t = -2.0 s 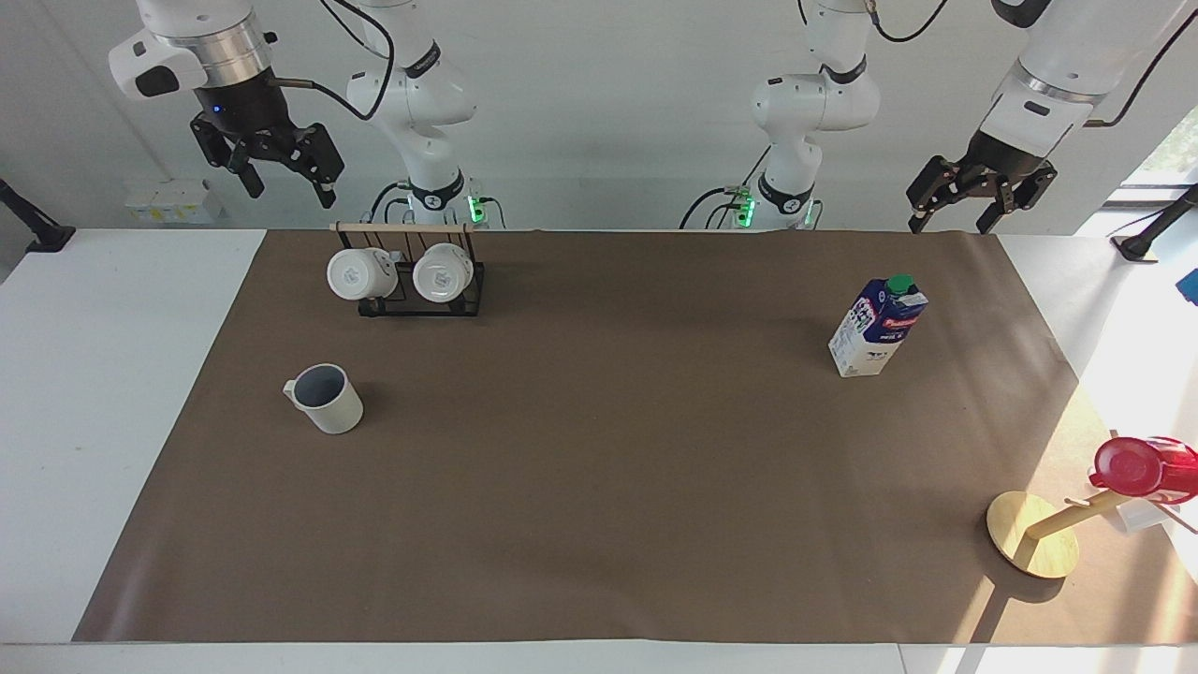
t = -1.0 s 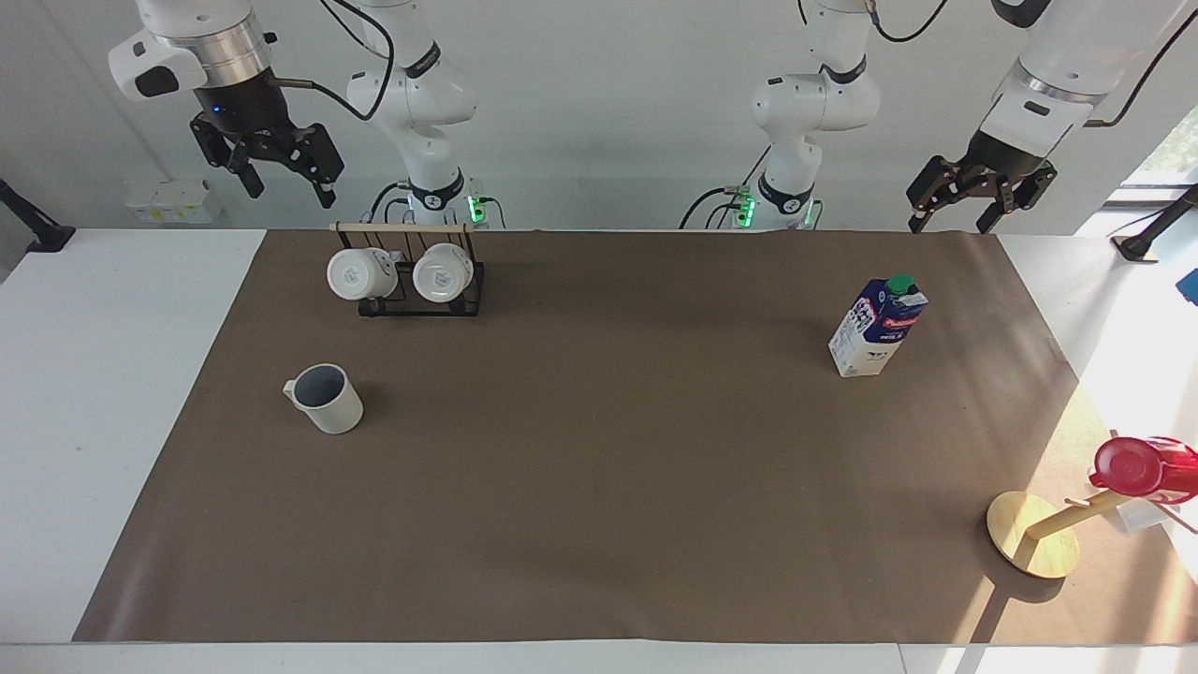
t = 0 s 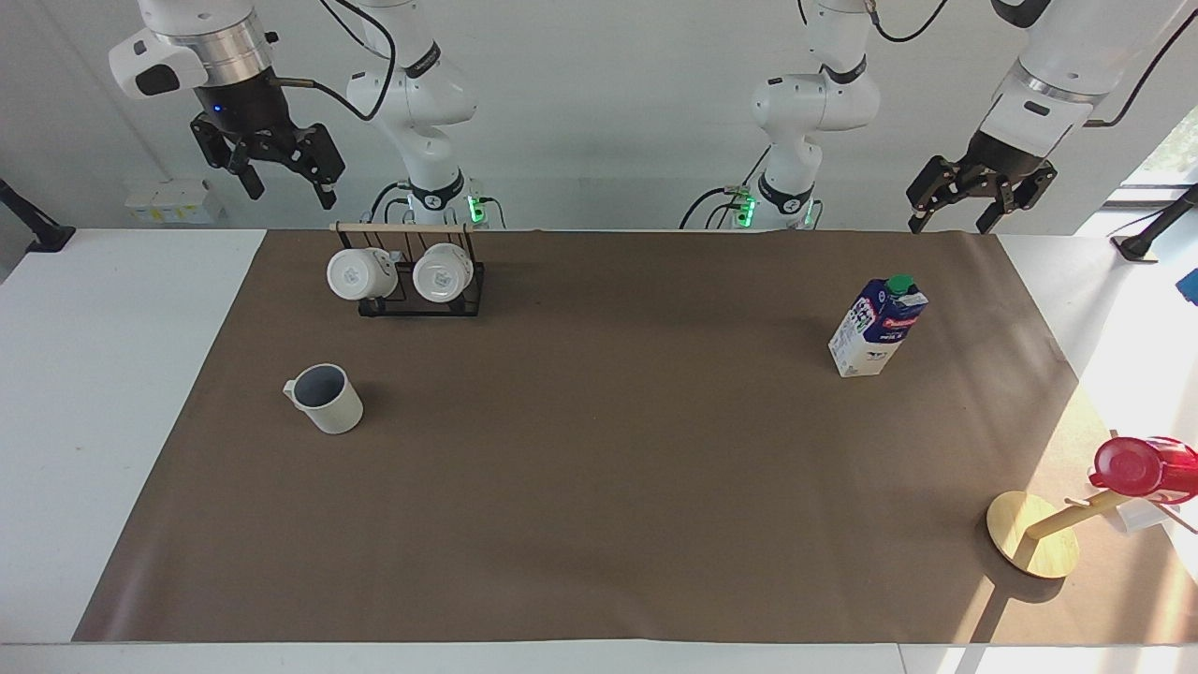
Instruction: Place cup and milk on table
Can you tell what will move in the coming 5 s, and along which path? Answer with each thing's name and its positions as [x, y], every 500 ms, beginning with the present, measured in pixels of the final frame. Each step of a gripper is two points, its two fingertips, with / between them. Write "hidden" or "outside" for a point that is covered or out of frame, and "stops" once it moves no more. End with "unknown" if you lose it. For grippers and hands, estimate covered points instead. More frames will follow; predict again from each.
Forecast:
white mug with dark interior: [326, 399] [326, 399] [326, 399] [326, 399] [326, 399] [326, 399] [326, 399] [326, 399] [325, 400] [359, 398] [484, 374]
left gripper: [255, 198]/[328, 208] [255, 198]/[328, 208] [250, 206]/[323, 215] [247, 235]/[320, 246] [259, 315]/[329, 326] [284, 369]/[344, 380] [305, 380]/[360, 390] [328, 387]/[358, 393] [337, 391]/[350, 394] [373, 384]/[386, 388] [501, 354]/[514, 358]

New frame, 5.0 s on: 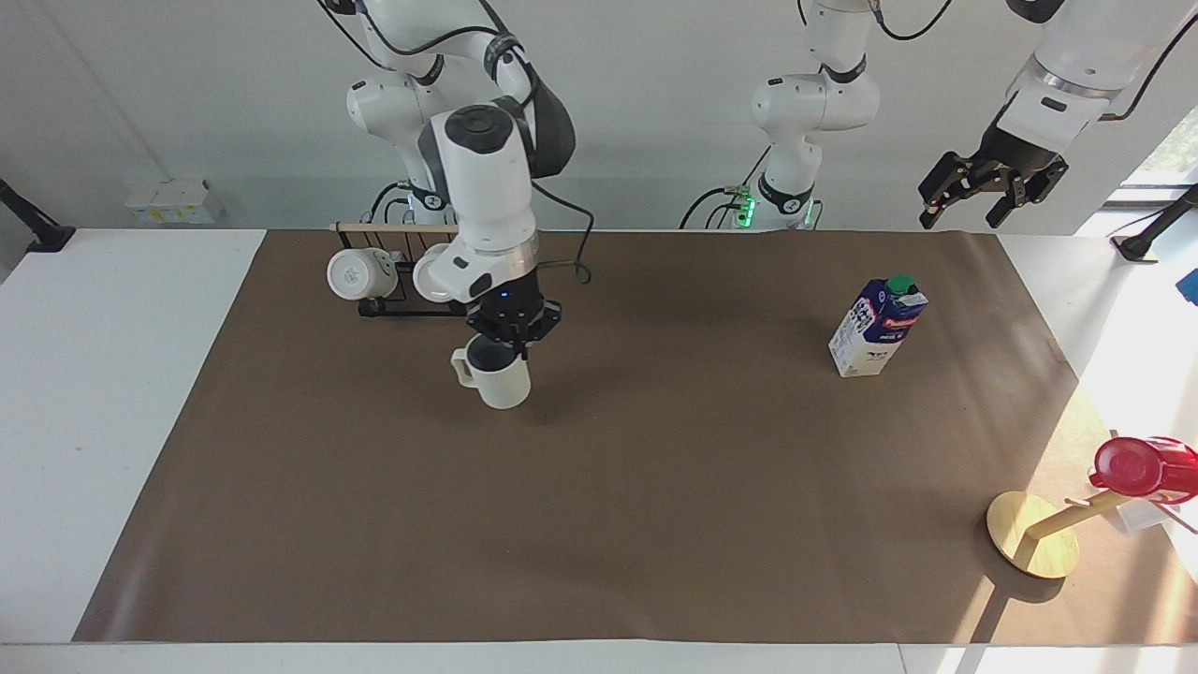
white mug with dark interior: [494, 373] [604, 363] [646, 360] stops
blue and white milk carton: [876, 328] [876, 328] [876, 328] [876, 328] [876, 328] [876, 328] [876, 328] [881, 325] [839, 327] [765, 343] [730, 356]
left gripper: [511, 352]/[524, 356] [624, 348]/[635, 352] [664, 348]/[676, 352] [658, 351]/[686, 355] [631, 333]/[696, 338] [498, 289]/[573, 299] [344, 259]/[416, 270] [278, 233]/[349, 246] [262, 223]/[333, 237] stops
right gripper: [927, 227]/[994, 227] [925, 226]/[992, 226] [922, 225]/[990, 225] [909, 241]/[970, 238] [888, 269]/[946, 269] [871, 289]/[926, 289] [873, 294]/[915, 294] [885, 288]/[921, 288] [844, 285]/[879, 286] [765, 302]/[800, 303] [726, 320]/[761, 320]

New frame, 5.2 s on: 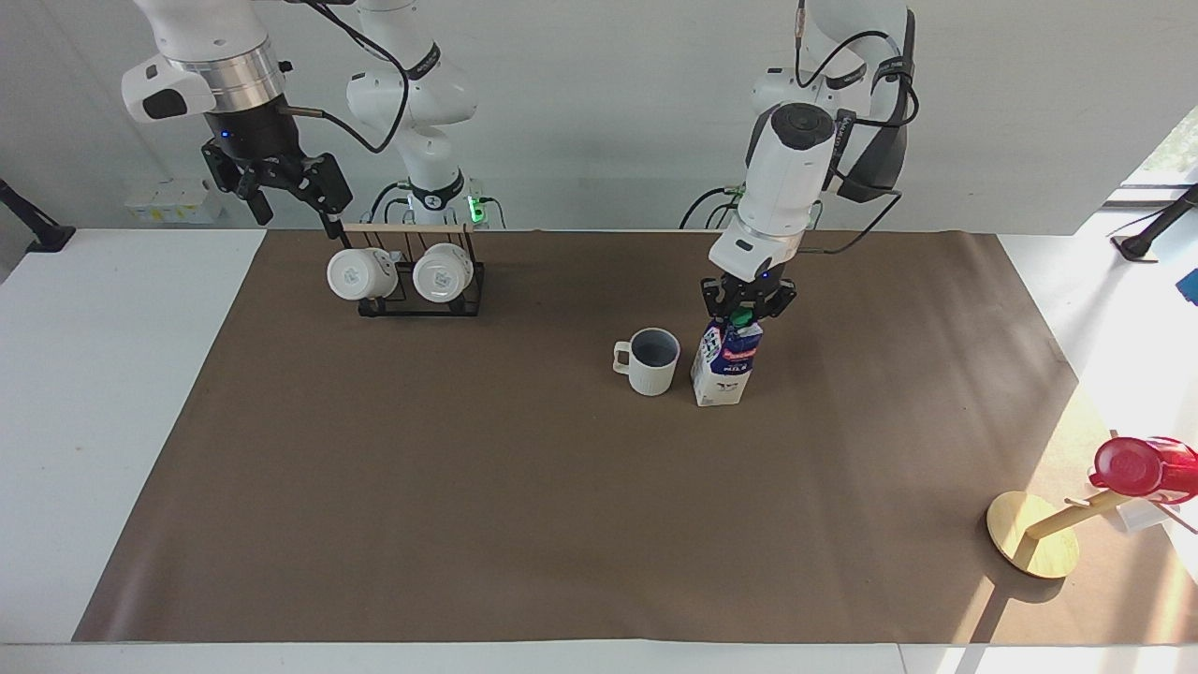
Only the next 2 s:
right gripper: [721, 324]/[756, 324] [721, 314]/[772, 317] [790, 264]/[856, 260] [886, 218]/[955, 214] [908, 208]/[977, 204]

